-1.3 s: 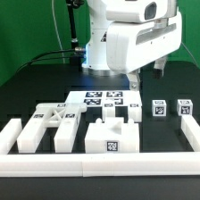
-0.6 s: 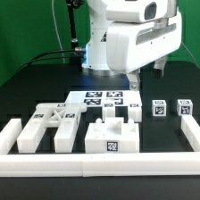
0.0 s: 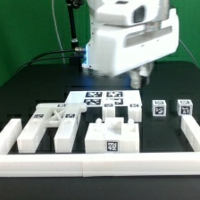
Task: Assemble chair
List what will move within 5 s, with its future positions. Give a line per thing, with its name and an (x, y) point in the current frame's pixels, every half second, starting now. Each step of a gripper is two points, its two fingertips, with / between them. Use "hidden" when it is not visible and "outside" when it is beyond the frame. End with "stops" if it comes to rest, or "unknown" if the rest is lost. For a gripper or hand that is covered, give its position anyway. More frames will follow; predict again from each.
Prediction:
white chair seat: (112, 136) (112, 136) (112, 136) (113, 135) (119, 135) (124, 134) (131, 135) (154, 142) (168, 145) (171, 145) (171, 145)
gripper: (139, 86)/(140, 86) (114, 93)/(114, 93) (92, 111)/(110, 109) (83, 129)/(115, 125) (86, 131)/(114, 128) (99, 130)/(101, 130) (99, 130)/(101, 130) (122, 138)/(124, 138) (140, 142)/(142, 142) (135, 142)/(147, 142) (124, 142)/(159, 141)

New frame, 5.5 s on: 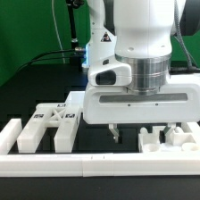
white chair leg: hidden (134, 110) (134, 110) (134, 110) (134, 110) (134, 110) (134, 110) (135, 110) (138, 101) (151, 88) (165, 74)
gripper: (123, 142)/(159, 141) (119, 110)/(154, 109) (120, 107)/(154, 106) (125, 103)/(156, 101) (126, 111)/(156, 110) (123, 112)/(152, 112) (123, 112)/(148, 111) (129, 112)/(142, 111) (131, 106)/(144, 106) (136, 87)/(150, 86) (159, 72)/(175, 71)

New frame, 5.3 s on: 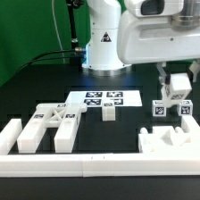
white chair leg: (176, 90) (191, 103) (193, 110) (192, 116) (191, 121) (192, 125) (193, 130) (192, 130) stops
gripper: (164, 78)/(180, 76) (190, 91)/outside (190, 101)/outside (192, 101)/outside (184, 108)/outside (188, 112)/outside (186, 116)/outside (179, 118)/outside (175, 119)/outside (175, 121)/outside (170, 120)/outside

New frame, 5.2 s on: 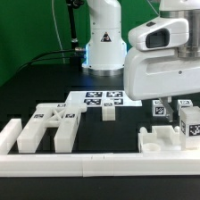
gripper: (173, 119)/outside (182, 117)/outside (183, 116)/(198, 120) (183, 115)/(194, 121) (179, 114)/(194, 123) (171, 117)/outside (174, 125)/outside (185, 123)/outside (184, 120)/(198, 124) (185, 121)/(195, 126) (176, 123)/outside

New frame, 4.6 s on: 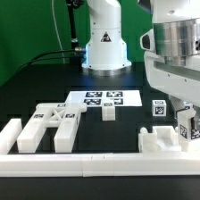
gripper: (183, 120)/(197, 127) (175, 124)/outside (173, 128)/outside (185, 127)/outside (191, 125)/outside (184, 126)/outside (177, 129)/outside (176, 133)/outside (184, 131)/outside (183, 128)/(197, 132) (185, 127)/(194, 132)

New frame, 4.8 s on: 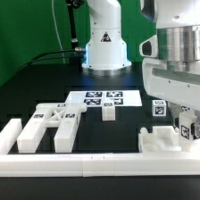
gripper: (184, 128)/(196, 132) (188, 127)/(192, 133) (187, 125)/(189, 136) (170, 99)/(177, 106) (170, 100)/(178, 108) (142, 98)/(154, 103) (139, 96)/(165, 98) (113, 105)/(143, 105) (106, 110)/(138, 108) (94, 107)/(123, 103) (98, 108)/(127, 106)

